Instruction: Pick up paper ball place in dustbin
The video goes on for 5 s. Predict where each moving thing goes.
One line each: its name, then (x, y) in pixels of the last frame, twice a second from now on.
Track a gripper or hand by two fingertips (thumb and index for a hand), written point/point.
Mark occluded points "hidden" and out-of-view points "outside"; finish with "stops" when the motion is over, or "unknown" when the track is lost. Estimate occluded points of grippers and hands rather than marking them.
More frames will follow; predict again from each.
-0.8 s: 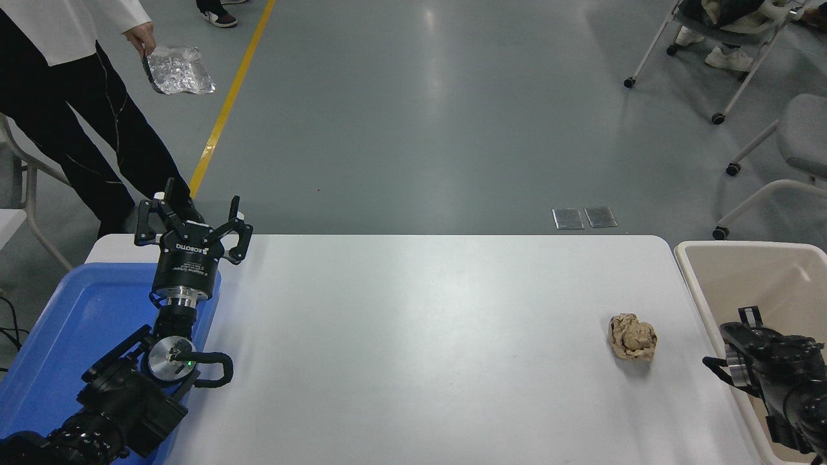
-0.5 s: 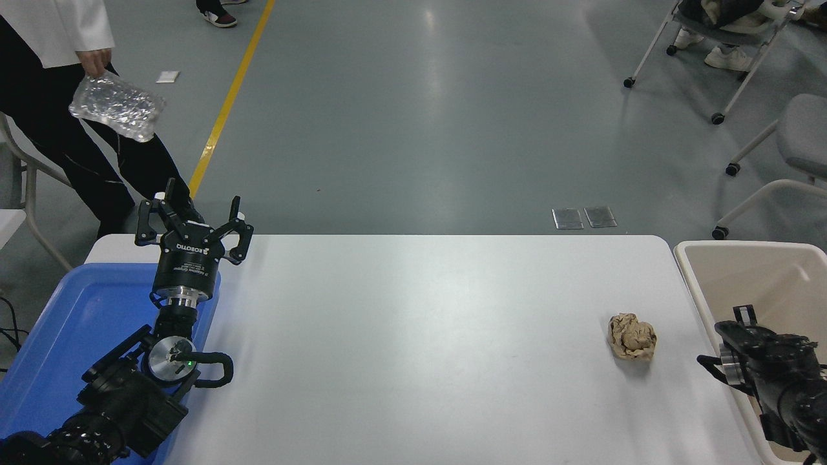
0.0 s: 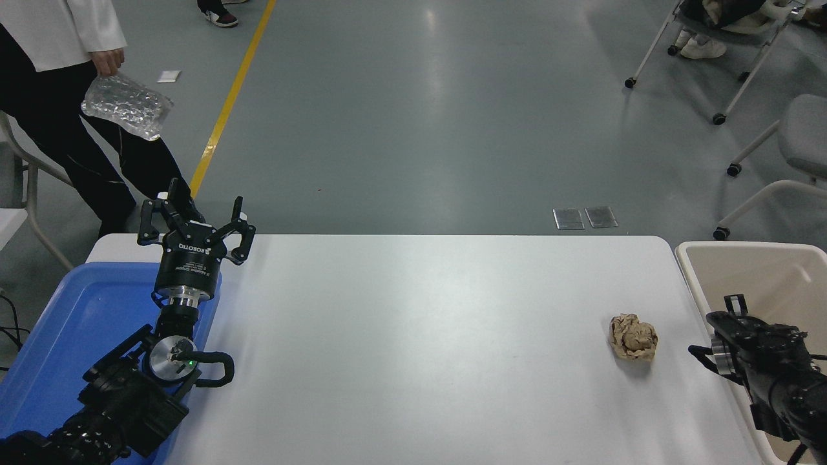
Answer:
crumpled brown paper ball: (633, 337) (633, 337) (633, 337) (633, 337) (633, 337) (633, 337) (633, 337) (633, 338) (633, 334) (649, 301) (681, 237)
robot's right gripper: (742, 306)/(755, 355) (763, 262)/(775, 312) (672, 177)/(701, 220) (603, 198)/(665, 223) (585, 184)/(662, 201) (600, 246)/(671, 262) (621, 297)/(676, 322) (617, 320)/(663, 350) (626, 337)/(626, 337) (654, 303)/(654, 303) (683, 255)/(683, 255)

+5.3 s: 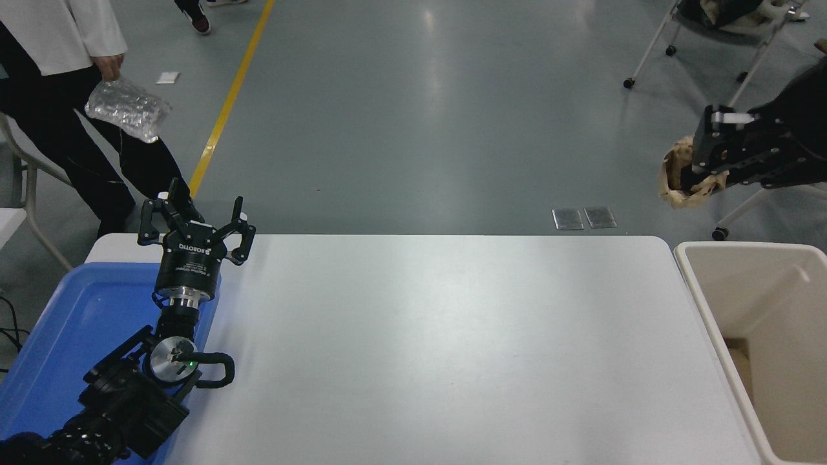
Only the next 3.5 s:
crumpled brown paper ball: (693, 172) (717, 160) (750, 196) (790, 274) hidden (811, 351) hidden hidden
crinkled silver foil tray: (128, 108) (136, 102) (155, 100) (171, 103) (167, 103) (171, 105) (167, 112) (47, 98)
human hand: (107, 80)/(115, 78) (116, 75)/(124, 72) (138, 75)/(146, 71) (154, 78)/(163, 74) (151, 78)/(158, 75) (153, 80)/(159, 77) (146, 86)/(141, 84) (44, 60)/(35, 57)
robot's right gripper: (696, 176)/(696, 176) (719, 166)/(719, 166) (763, 205)/(763, 205) (810, 298)/(810, 298) (813, 330)/outside (792, 342)/outside (752, 294)/(794, 339) (644, 257)/(698, 287)

